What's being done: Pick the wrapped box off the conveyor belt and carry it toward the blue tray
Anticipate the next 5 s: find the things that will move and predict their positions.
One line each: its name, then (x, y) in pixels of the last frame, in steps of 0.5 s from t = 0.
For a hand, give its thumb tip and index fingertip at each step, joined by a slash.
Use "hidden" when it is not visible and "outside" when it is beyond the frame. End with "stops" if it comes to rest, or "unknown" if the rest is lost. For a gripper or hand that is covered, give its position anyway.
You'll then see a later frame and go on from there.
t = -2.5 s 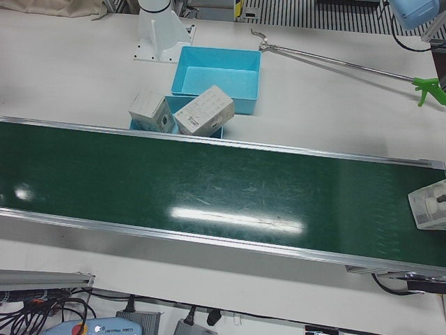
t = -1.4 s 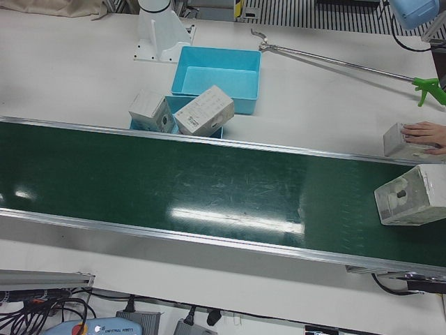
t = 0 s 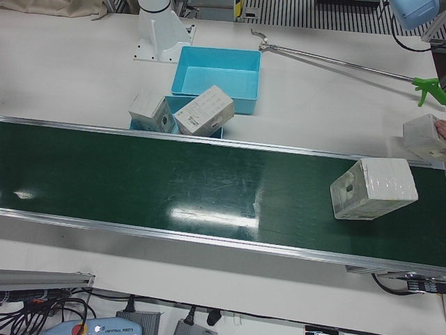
large plastic-wrapped white box: (373, 189) (355, 187) (337, 185) (319, 182) (301, 180) (282, 178) (266, 176) (247, 174) (228, 172) (209, 169) (193, 167)
small wrapped white box: (429, 137) (428, 137) (426, 137) (425, 137) (424, 137) (424, 138) (423, 138) stops
human hand: (444, 154)/(437, 130) (442, 153)/(435, 130) (440, 152)/(432, 131) (439, 152)/(431, 131) (438, 152)/(430, 131) (438, 151)/(429, 131) (438, 151)/(427, 131) (436, 151)/(425, 132) stops

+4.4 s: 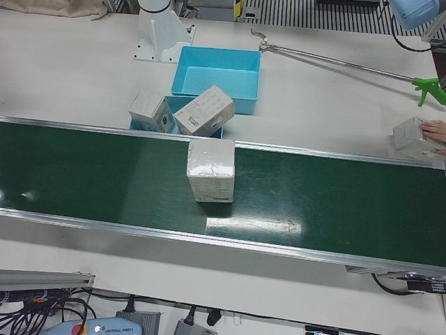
large plastic-wrapped white box: (211, 170) (194, 168) (177, 166) (161, 164) (143, 162) (127, 160) (112, 158) (96, 157) (81, 155) (65, 153) (50, 151)

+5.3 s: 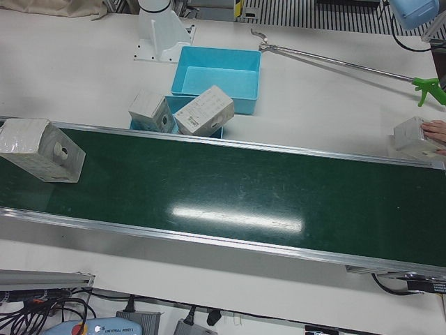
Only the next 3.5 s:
large plastic-wrapped white box: (41, 150) (27, 148) (14, 147) (7, 129) (7, 97) (21, 73) (79, 80) (137, 86)
five-fingered robot hand: outside outside outside outside outside (14, 51)/(20, 101) (72, 46)/(72, 99) (130, 42)/(125, 97)

